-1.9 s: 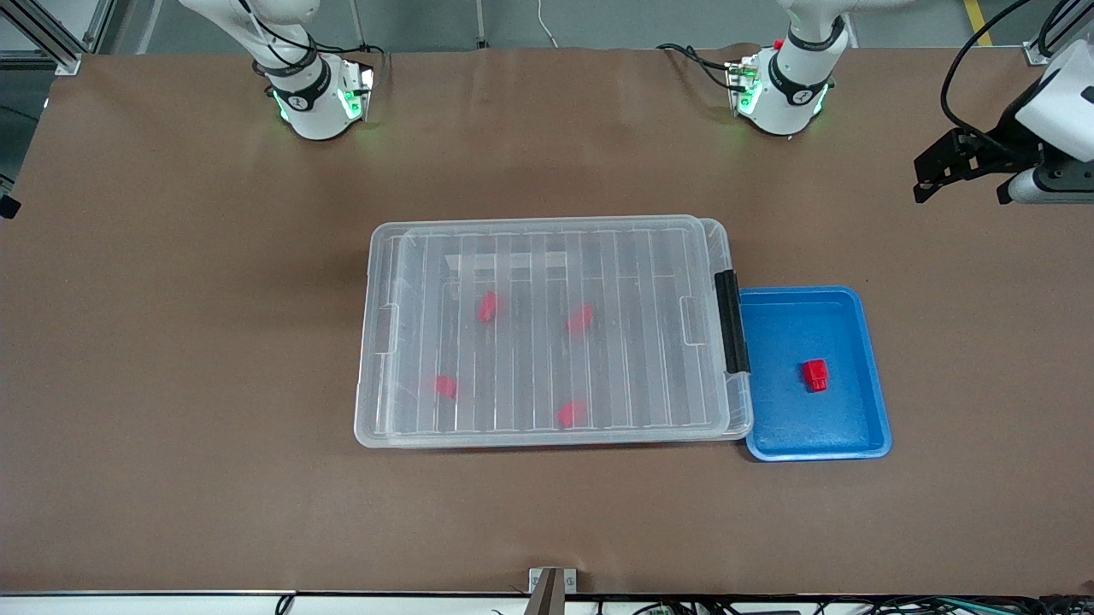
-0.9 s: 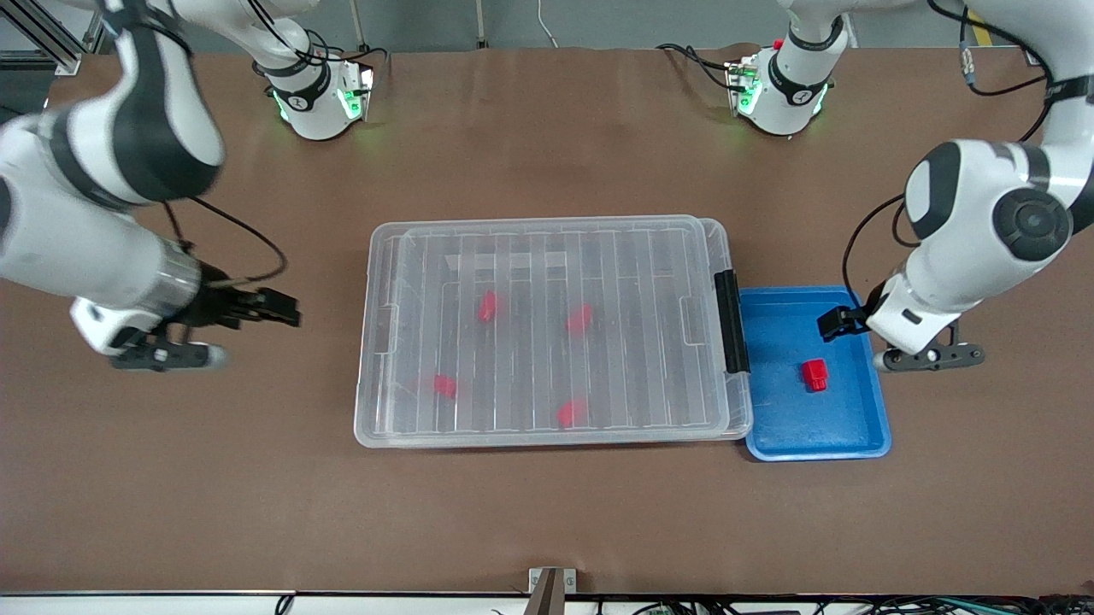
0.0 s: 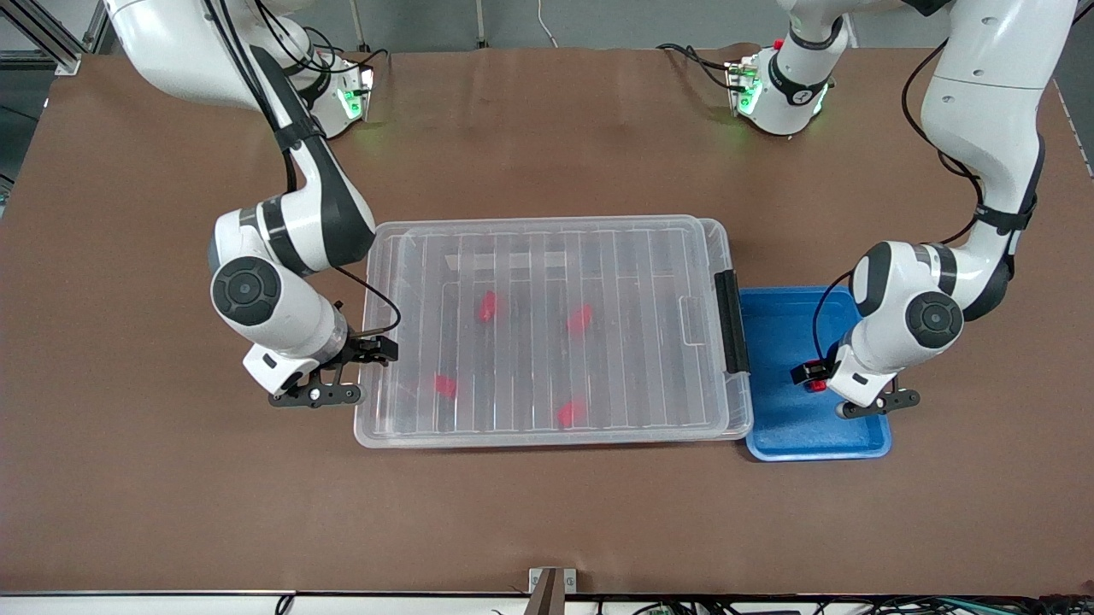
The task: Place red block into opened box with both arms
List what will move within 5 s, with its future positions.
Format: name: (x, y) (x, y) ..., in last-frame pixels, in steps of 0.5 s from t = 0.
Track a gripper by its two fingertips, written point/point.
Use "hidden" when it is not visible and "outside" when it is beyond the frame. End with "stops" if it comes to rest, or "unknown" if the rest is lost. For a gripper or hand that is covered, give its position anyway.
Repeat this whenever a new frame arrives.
clear plastic lid: (540, 330) (522, 331) (489, 332) (453, 333) (426, 333) stops
red block: (815, 374) (817, 376) (812, 368) (762, 338) (679, 314) hidden hidden hidden (644, 335) stops
robot's left gripper: (800, 381)/(840, 372) (807, 379)/(825, 375) (808, 378)/(825, 375) (757, 332)/(777, 330) (664, 315)/(683, 312) (643, 328)/(660, 325) (635, 333)/(651, 332) (627, 339)/(664, 335) (630, 345)/(677, 339) (663, 333)/(718, 323) (773, 328)/(842, 317)
robot's right gripper: (330, 364)/(383, 361) (316, 369)/(369, 365) (268, 373)/(322, 366) (227, 376)/(280, 365) (186, 374)/(240, 360) (175, 369)/(231, 357) (79, 287)/(143, 299) outside/(48, 213) stops

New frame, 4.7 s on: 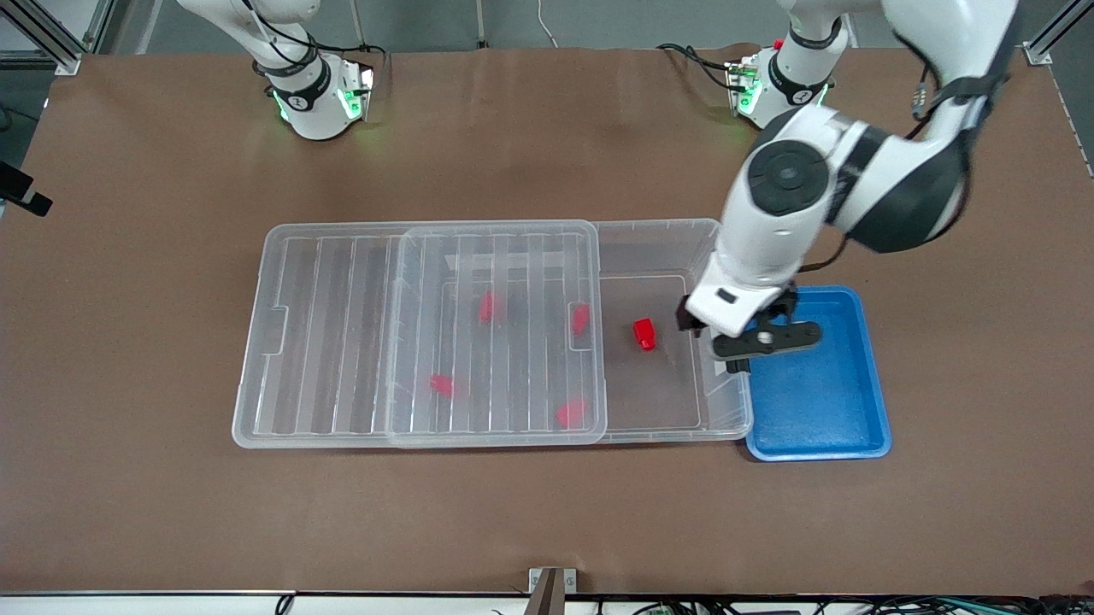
clear plastic lid: (426, 333) (426, 333) (426, 333) (426, 333) (426, 333) (426, 333) (427, 333) (435, 332) (469, 331) (519, 331) (544, 331)
robot's left gripper: (698, 331)/(758, 323) (793, 316)/(862, 304) (861, 280)/(936, 274) (927, 219)/(1004, 221) (924, 191)/(1001, 193) stops
robot's right gripper: outside/(45, 211) outside/(45, 211) outside/(45, 211) outside/(43, 208) (49, 282)/(105, 280) (184, 339)/(192, 337) (221, 346)/(222, 346) (252, 346)/(252, 346) (285, 346)/(286, 346) (344, 345)/(345, 345) (367, 347)/(368, 347)

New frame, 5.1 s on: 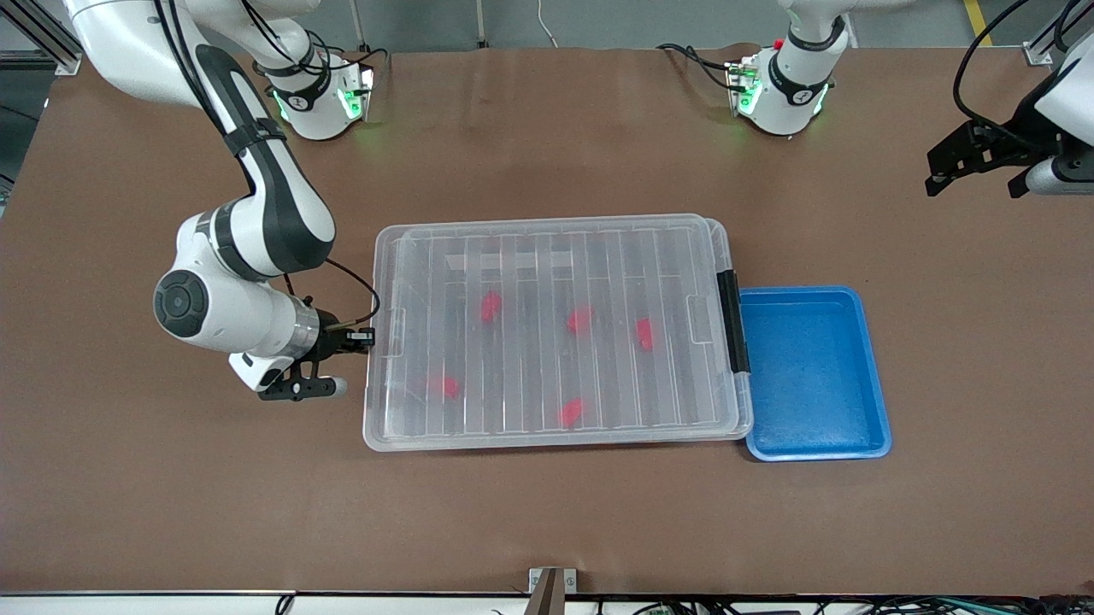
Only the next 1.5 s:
robot's right gripper: (366, 348)/(367, 347) (286, 352)/(314, 350) (75, 292)/(133, 304) outside/(55, 209)

